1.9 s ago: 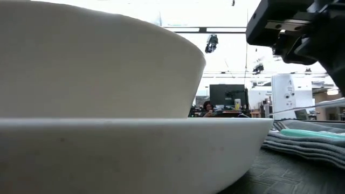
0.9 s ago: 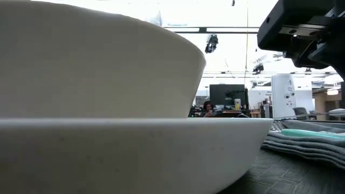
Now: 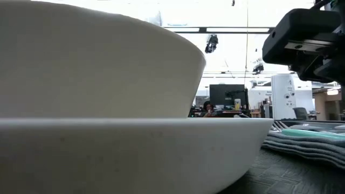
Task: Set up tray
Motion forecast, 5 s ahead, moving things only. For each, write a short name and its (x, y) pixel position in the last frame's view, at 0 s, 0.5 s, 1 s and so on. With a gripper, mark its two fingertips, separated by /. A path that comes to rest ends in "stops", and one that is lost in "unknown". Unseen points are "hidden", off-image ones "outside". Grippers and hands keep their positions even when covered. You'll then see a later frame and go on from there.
robot's left gripper: (66, 42)/(46, 33) (66, 42)/(46, 33) (66, 42)/(46, 33) (66, 42)/(46, 33) (66, 42)/(46, 33) (67, 47)/(46, 39) (67, 53)/(46, 47) stops
robot's right gripper: outside outside outside (294, 81)/(310, 92) outside outside outside outside outside (290, 9)/(279, 18) (300, 51)/(289, 57)

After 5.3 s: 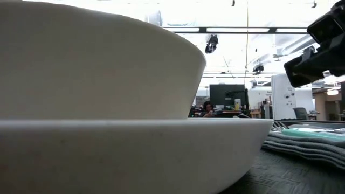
robot's right gripper: (305, 65)/(294, 69) (312, 83)/(301, 87) (312, 83)/(301, 87) (312, 83)/(301, 87) (312, 83)/(301, 87) (309, 42)/(298, 48) (310, 37)/(298, 44) stops

